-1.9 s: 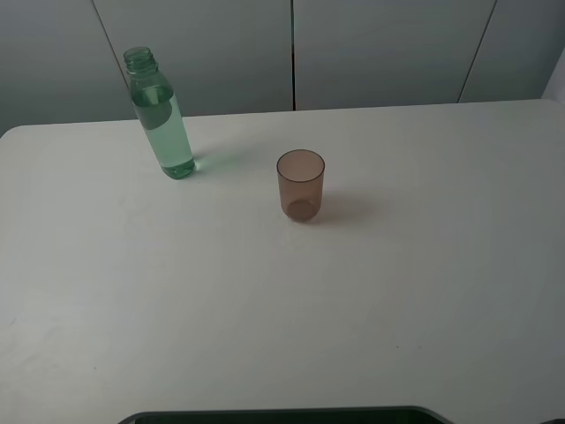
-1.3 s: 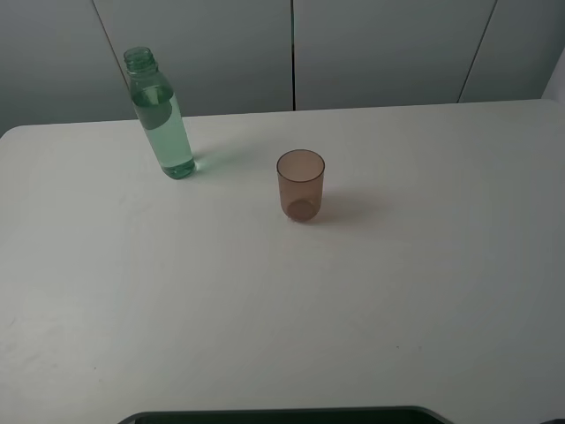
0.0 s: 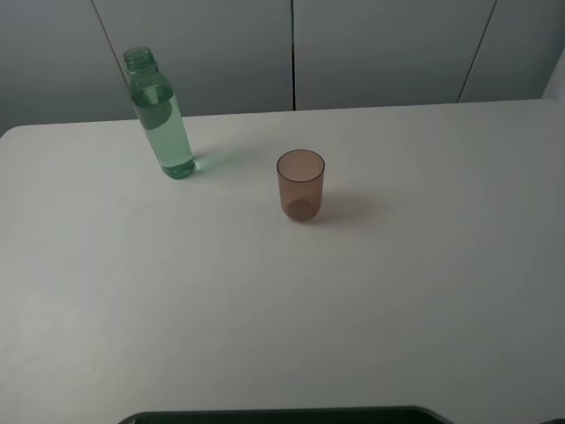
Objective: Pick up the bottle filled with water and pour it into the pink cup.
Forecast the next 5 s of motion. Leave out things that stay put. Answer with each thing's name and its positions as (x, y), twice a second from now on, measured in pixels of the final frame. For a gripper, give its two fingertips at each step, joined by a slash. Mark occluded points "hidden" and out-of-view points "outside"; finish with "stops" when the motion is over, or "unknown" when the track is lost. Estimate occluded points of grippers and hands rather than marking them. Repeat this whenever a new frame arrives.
green transparent bottle: (160, 117) (160, 117) (160, 117) (160, 117) (160, 117) (162, 115) (165, 115) (165, 115) (169, 113) stops
black robot gripper: outside outside (51, 87)/(12, 72) (90, 96)/(52, 80) (128, 106)/(92, 88) (159, 112)/(124, 93) (178, 120)/(144, 100) (193, 129)/(159, 107) (201, 117)/(167, 98) (205, 113)/(171, 95) (203, 111)/(175, 97)

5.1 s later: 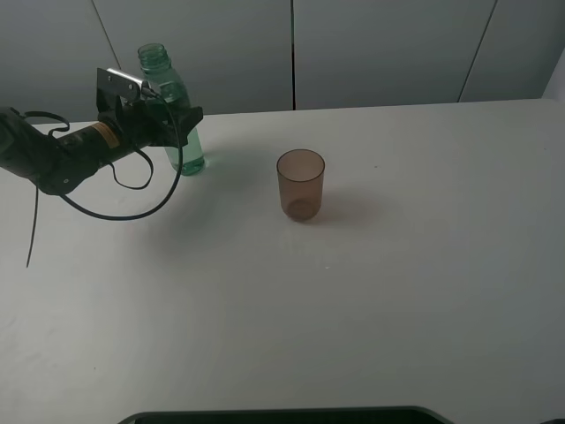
green transparent bottle: (172, 113) (171, 113) (173, 92) (179, 86) (218, 118) (226, 133) (230, 125) (229, 123) (226, 125) stops
black robot gripper: (202, 110)/(177, 98) (201, 109)/(175, 98) (206, 94)/(179, 80) (213, 96)/(188, 77) (248, 138)/(226, 112) (252, 154)/(238, 122) (254, 146)/(244, 112) (251, 144)/(245, 109) (246, 145)/(243, 110) (244, 145)/(242, 110) (243, 142)/(241, 107)

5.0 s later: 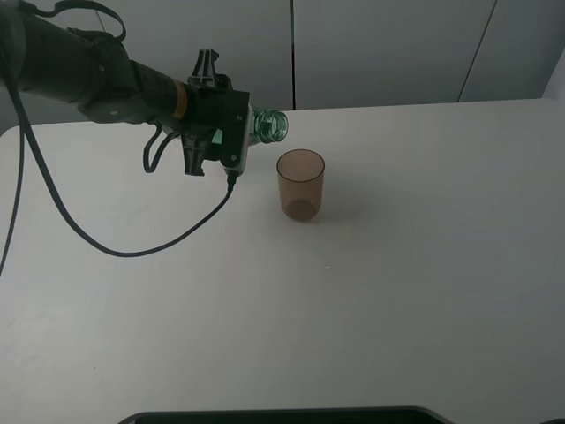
green transparent bottle: (223, 122) (222, 122) (219, 125) (219, 126) (216, 128) (213, 129) (214, 122) stops
black robot gripper: (243, 142)/(241, 107) (241, 143)/(240, 108) (237, 146)/(238, 110) (237, 148)/(238, 112) (234, 150)/(236, 115) (232, 151)/(234, 116) (234, 144)/(237, 108) stops

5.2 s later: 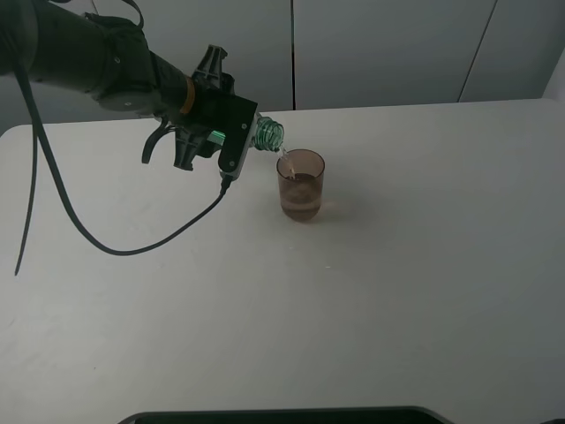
green transparent bottle: (215, 121) (216, 120) (222, 98) (229, 76) (208, 55) (164, 41) (164, 80) (171, 117) (171, 120) stops
black robot gripper: (234, 144)/(241, 108) (234, 143)/(241, 107) (243, 119)/(241, 83) (252, 94)/(240, 59) (236, 67)/(211, 40) (196, 44)/(157, 31) (196, 79)/(155, 69) (202, 112)/(162, 105) (203, 113)/(160, 106) (204, 98)/(148, 91) (191, 63)/(131, 58)

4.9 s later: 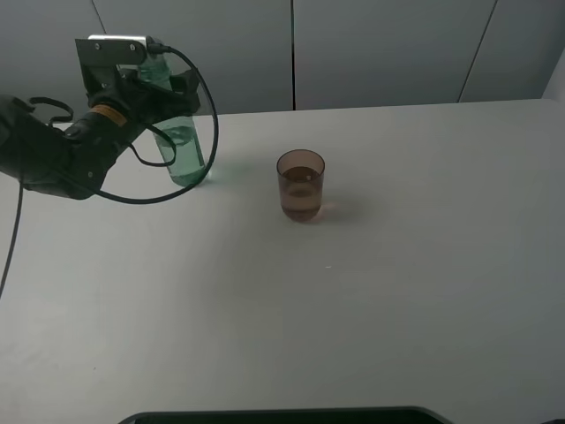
black robot gripper: (199, 74)/(139, 68) (152, 3)/(90, 3) (57, 46)/(7, 29) (19, 113)/(0, 99) outside outside outside outside outside outside outside

